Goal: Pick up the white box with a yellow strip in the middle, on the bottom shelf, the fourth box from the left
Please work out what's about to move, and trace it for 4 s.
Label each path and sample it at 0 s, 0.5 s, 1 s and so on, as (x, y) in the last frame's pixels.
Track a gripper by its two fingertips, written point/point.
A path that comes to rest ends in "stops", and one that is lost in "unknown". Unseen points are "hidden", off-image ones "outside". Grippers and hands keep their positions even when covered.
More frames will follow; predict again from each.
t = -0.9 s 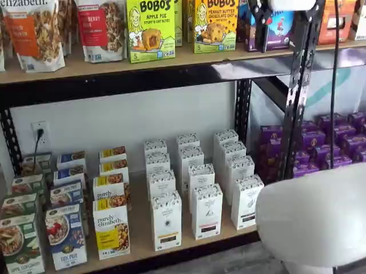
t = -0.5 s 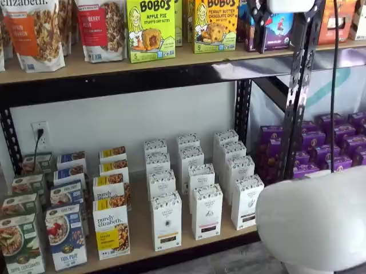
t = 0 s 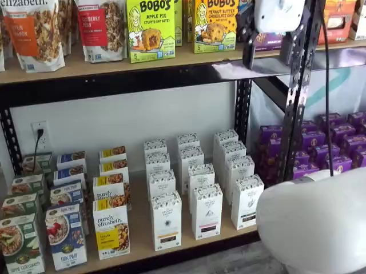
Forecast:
gripper: (249, 63)/(282, 60) (230, 91)/(262, 88) (214, 117)/(245, 112) (197, 138)/(227, 133) (185, 158)/(213, 152) (175, 171)/(202, 165) (173, 181)/(198, 175) (170, 196)/(194, 190) (172, 207)/(195, 201)

